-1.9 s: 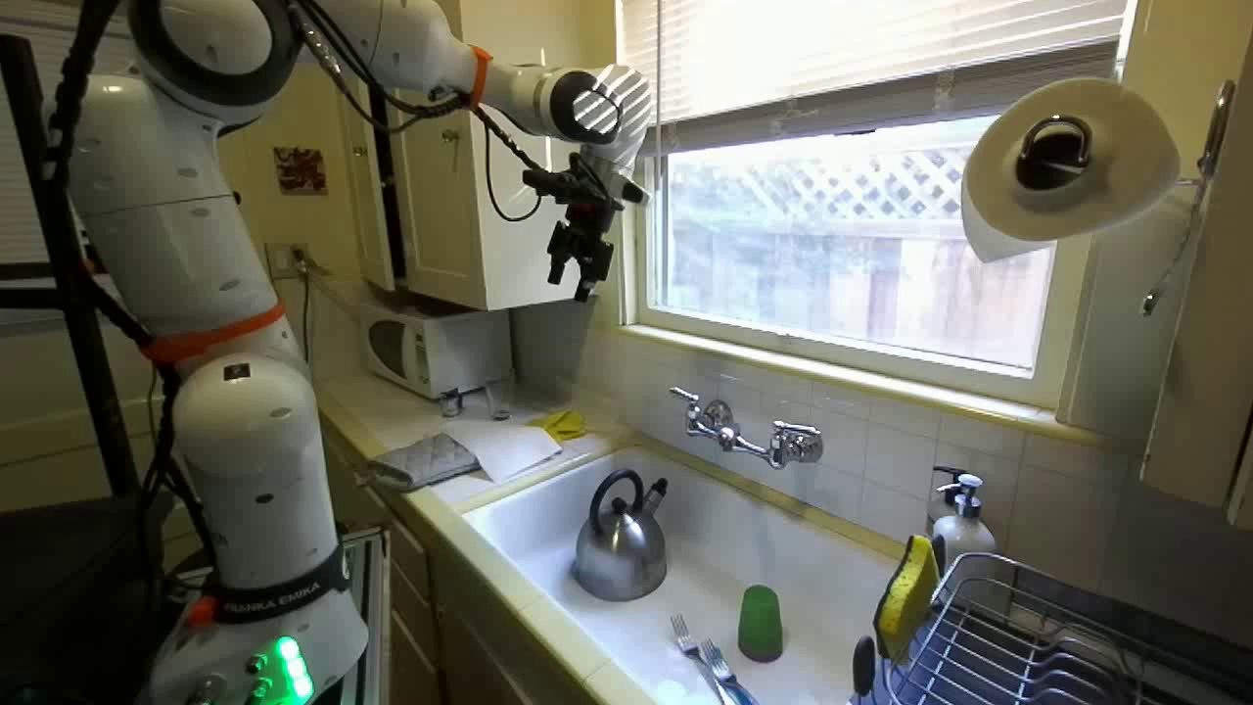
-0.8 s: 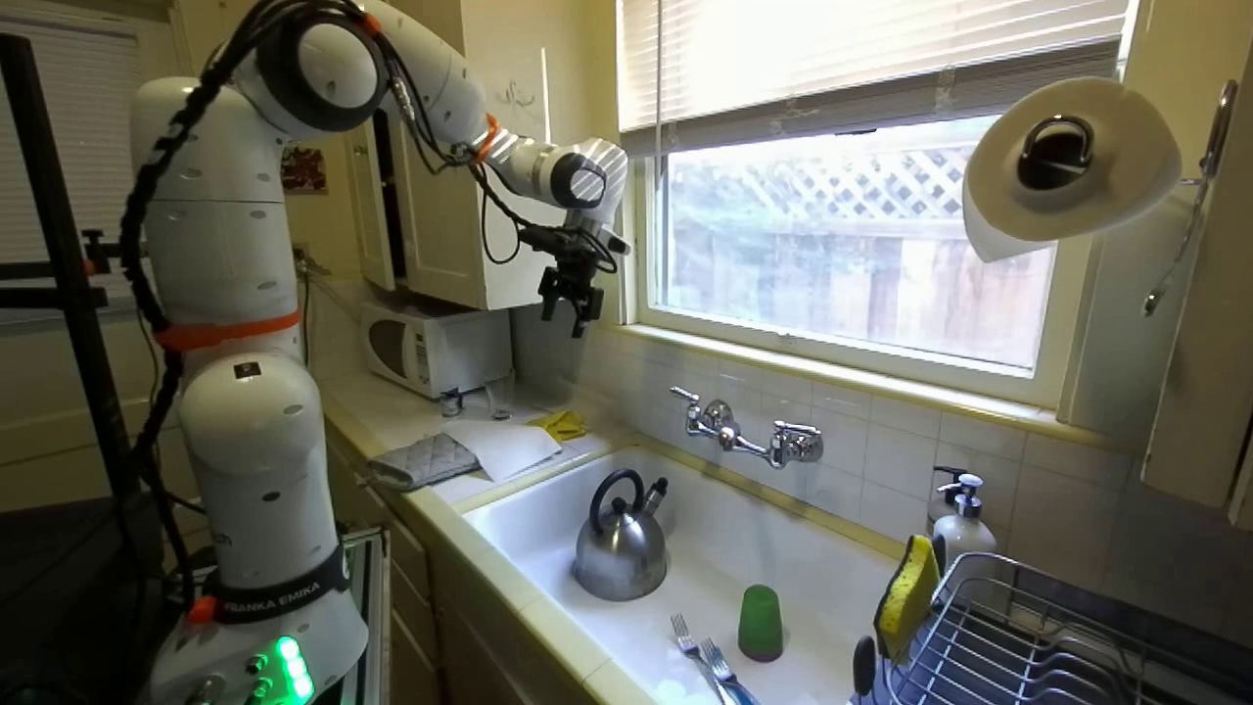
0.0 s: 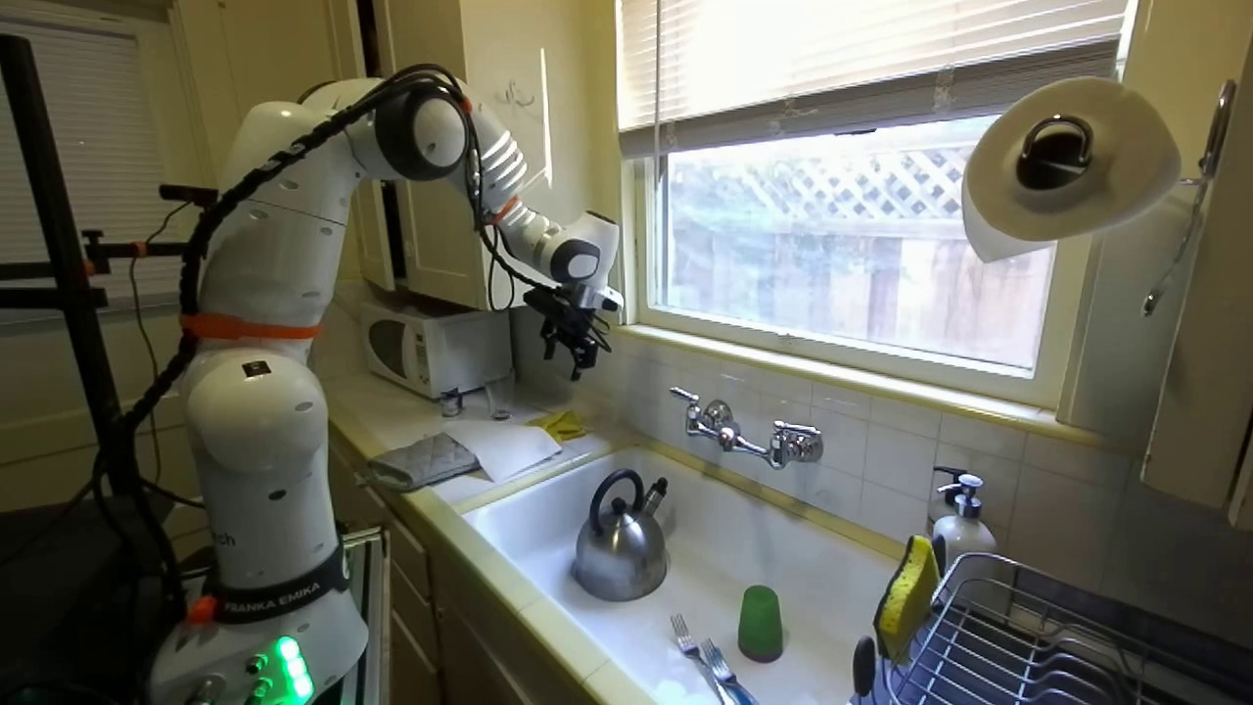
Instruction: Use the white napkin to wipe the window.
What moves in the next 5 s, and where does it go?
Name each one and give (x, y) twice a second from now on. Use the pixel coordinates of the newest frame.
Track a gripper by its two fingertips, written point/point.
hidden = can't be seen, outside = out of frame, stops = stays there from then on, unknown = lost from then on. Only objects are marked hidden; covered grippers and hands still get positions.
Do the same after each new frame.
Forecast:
white napkin: (503, 448) (503, 448) (503, 448) (503, 448) (503, 448) (504, 448) (505, 446) (506, 440) (513, 415) (523, 365) (534, 340)
gripper: (575, 380)/(549, 361) (572, 379)/(545, 362) (550, 396)/(524, 379) (529, 428)/(506, 410) (525, 444)/(504, 428) (528, 443)/(513, 432) (528, 440)/(519, 433) (523, 437)/(523, 437) (530, 396)/(529, 396) (535, 335)/(535, 335) (548, 285)/(548, 285)

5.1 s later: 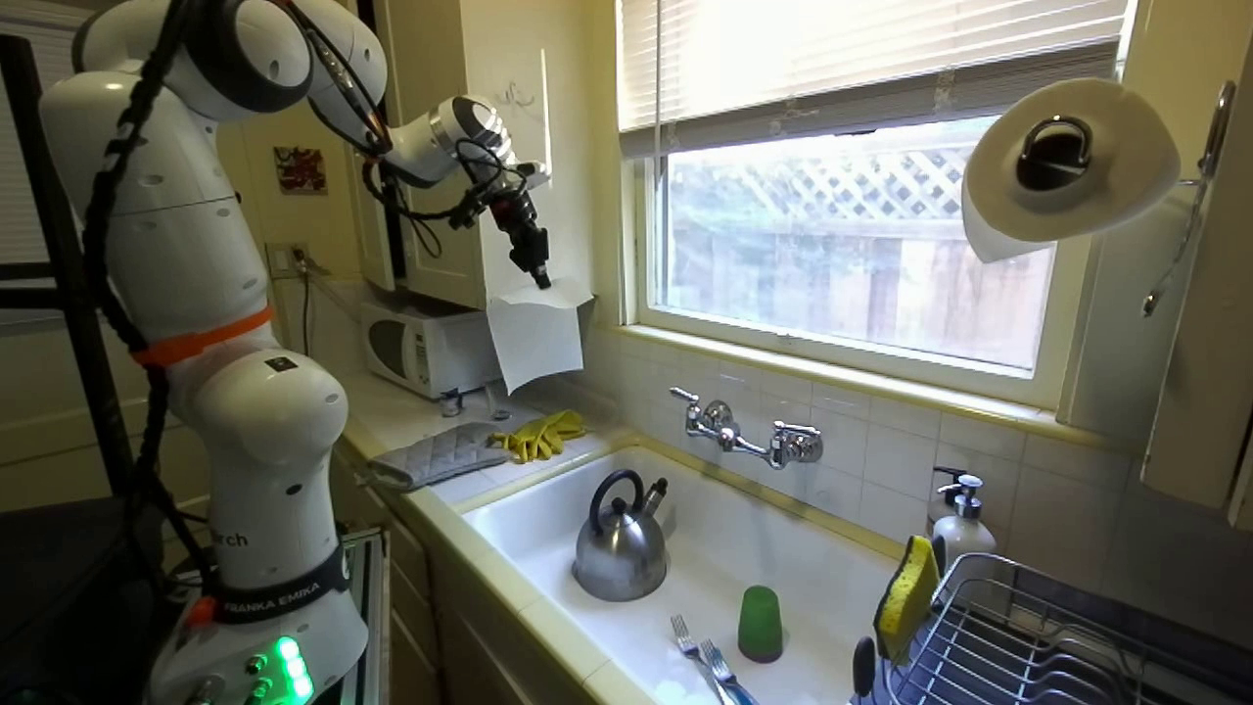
white napkin: (536, 335) (605, 309) (669, 288) (681, 269) (693, 255) (709, 243) (718, 241) (718, 248) (732, 244) (752, 235) (772, 226)
gripper: (548, 287)/(548, 287) (620, 265)/(619, 265) (662, 247)/(662, 247) (675, 244)/(675, 244) (695, 226)/(695, 226) (719, 217)/(719, 217) (730, 220)/(730, 220) (736, 228)/(736, 228) (737, 228)/(737, 228) (788, 209)/(788, 209) (818, 195)/(818, 195)

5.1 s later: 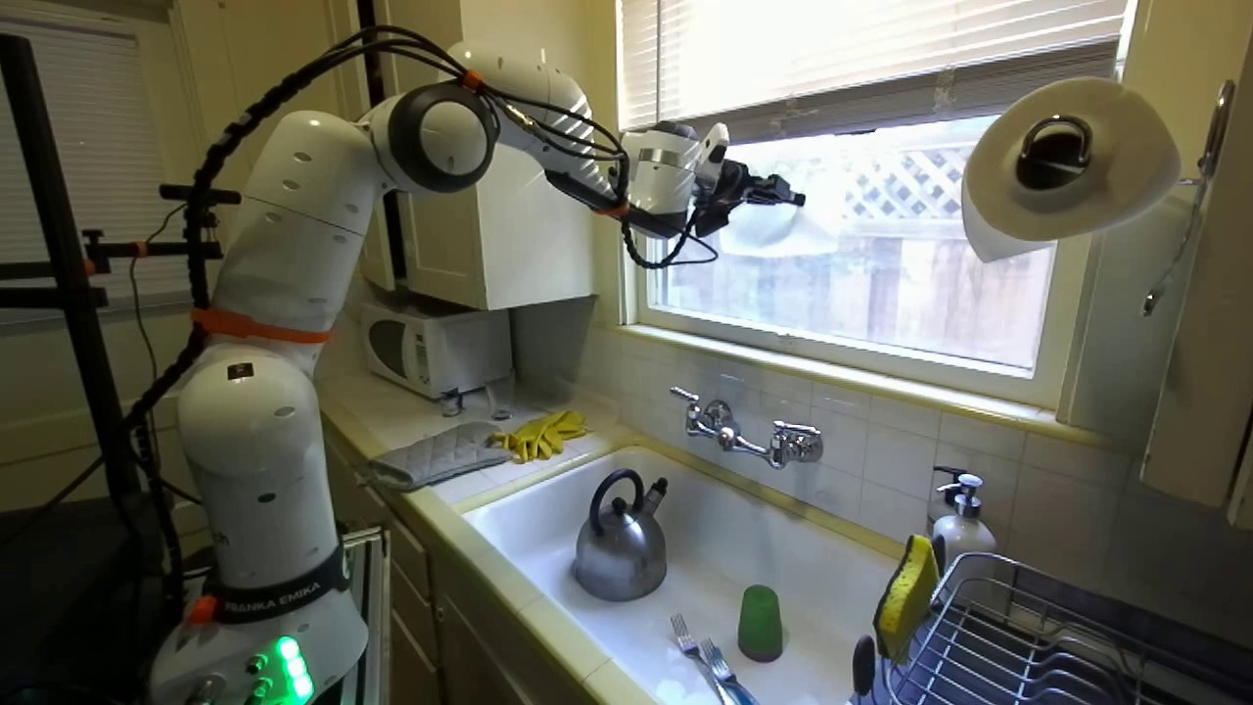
white napkin: (777, 223) (741, 233) (732, 244) (766, 256) (789, 268) (748, 280) (713, 280) (731, 278) (743, 280) (735, 286) (726, 293)
gripper: (802, 199)/(802, 199) (740, 217)/(740, 217) (735, 219)/(735, 219) (795, 238)/(795, 238) (817, 251)/(816, 251) (764, 266)/(764, 266) (728, 262)/(728, 262) (745, 262)/(744, 262) (808, 250)/(808, 251) (820, 256)/(819, 256) (759, 280)/(759, 280)

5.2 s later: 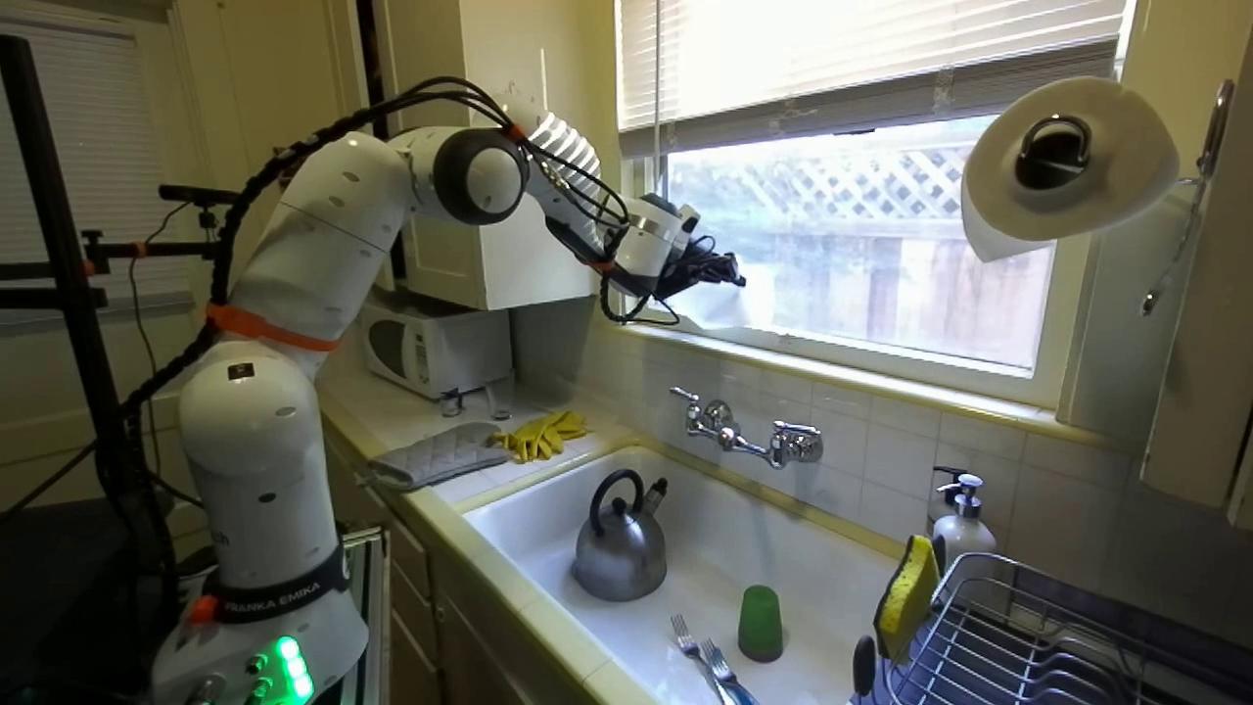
white napkin: (722, 296) (746, 298) (769, 301) (785, 303) (754, 302) (698, 302) (655, 301) (620, 308) (571, 335) (526, 374) (506, 394)
gripper: (744, 282)/(744, 282) (744, 295)/(744, 295) (804, 297)/(804, 297) (821, 285)/(820, 285) (780, 286)/(779, 286) (722, 283)/(722, 284) (685, 284)/(685, 284) (639, 282)/(639, 282) (568, 307)/(568, 307) (515, 360)/(515, 360) (520, 357)/(520, 357)

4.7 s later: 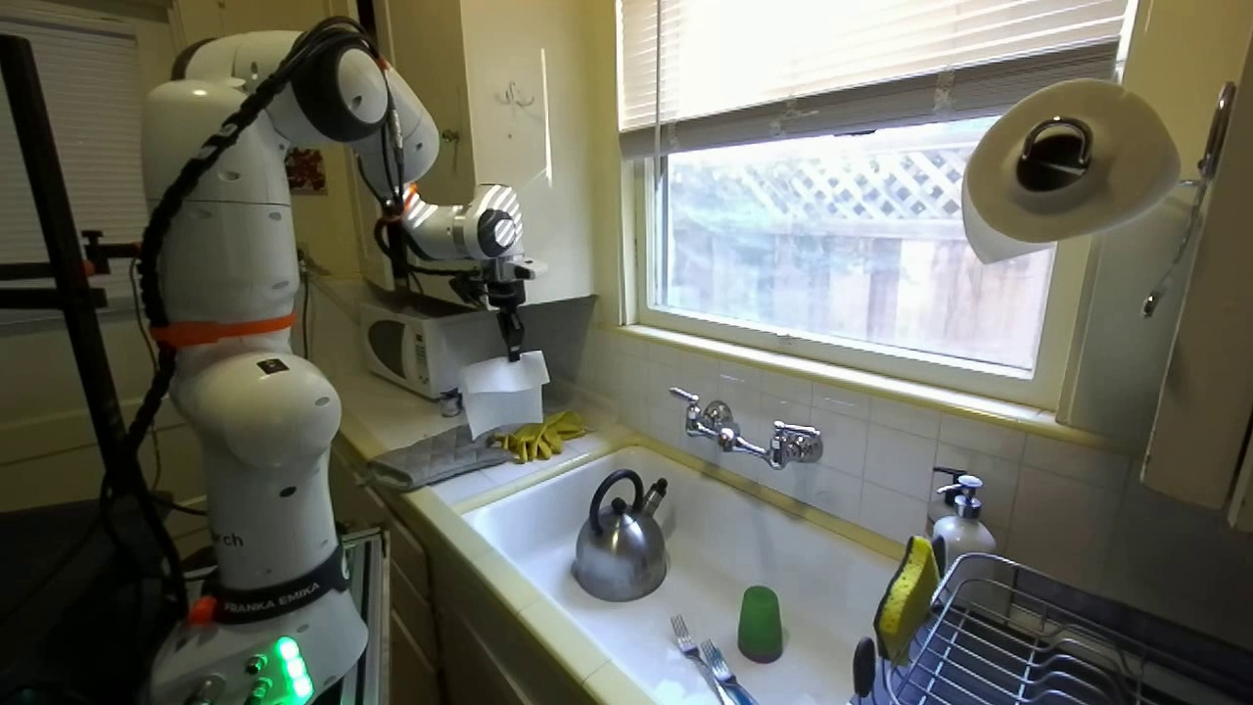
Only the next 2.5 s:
white napkin: (505, 392) (506, 396) (501, 405) (486, 416) stops
gripper: (516, 360)/(516, 360) (528, 357)/(527, 357) (505, 390)/(505, 389) (481, 415)/(478, 412) (467, 422)/(453, 409) (448, 399)/(426, 391)

